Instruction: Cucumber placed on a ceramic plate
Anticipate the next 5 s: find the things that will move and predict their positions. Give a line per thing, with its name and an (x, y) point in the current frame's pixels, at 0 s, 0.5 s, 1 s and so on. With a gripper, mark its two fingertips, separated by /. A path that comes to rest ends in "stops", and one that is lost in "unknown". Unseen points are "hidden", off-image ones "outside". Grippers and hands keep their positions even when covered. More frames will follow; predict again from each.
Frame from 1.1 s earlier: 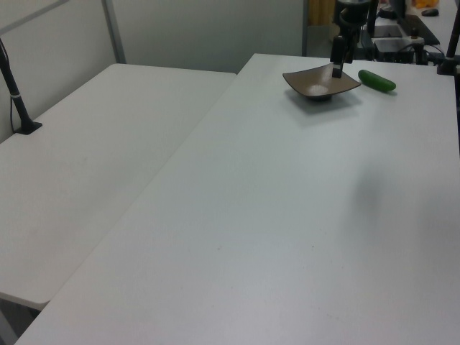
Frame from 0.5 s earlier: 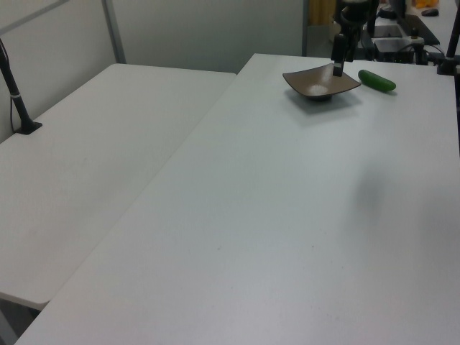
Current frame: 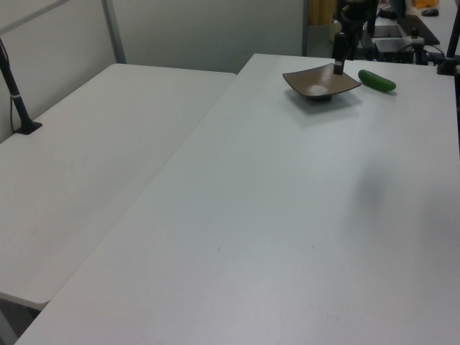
green cucumber: (377, 81) (377, 81) (377, 81) (377, 81) (377, 81) (377, 81) (377, 80) (377, 75) (367, 56) (344, 59) (332, 73)
gripper: (352, 65)/(342, 80) (378, 28)/(360, 37) (374, 34)/(353, 42) (385, 51)/(364, 59) (394, 62)/(373, 71) (388, 78)/(369, 88) (382, 82)/(375, 87) (382, 77)/(375, 82) (371, 55)/(362, 58) (346, 62)/(338, 64) (338, 72)/(327, 75)

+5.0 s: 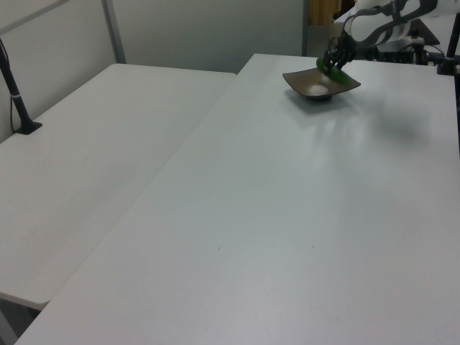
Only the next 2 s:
green cucumber: (333, 71) (326, 84) stops
gripper: (338, 71)/(327, 74) (341, 71)/(324, 75) (341, 66)/(322, 70) (357, 57)/(337, 62) (364, 49)/(347, 58)

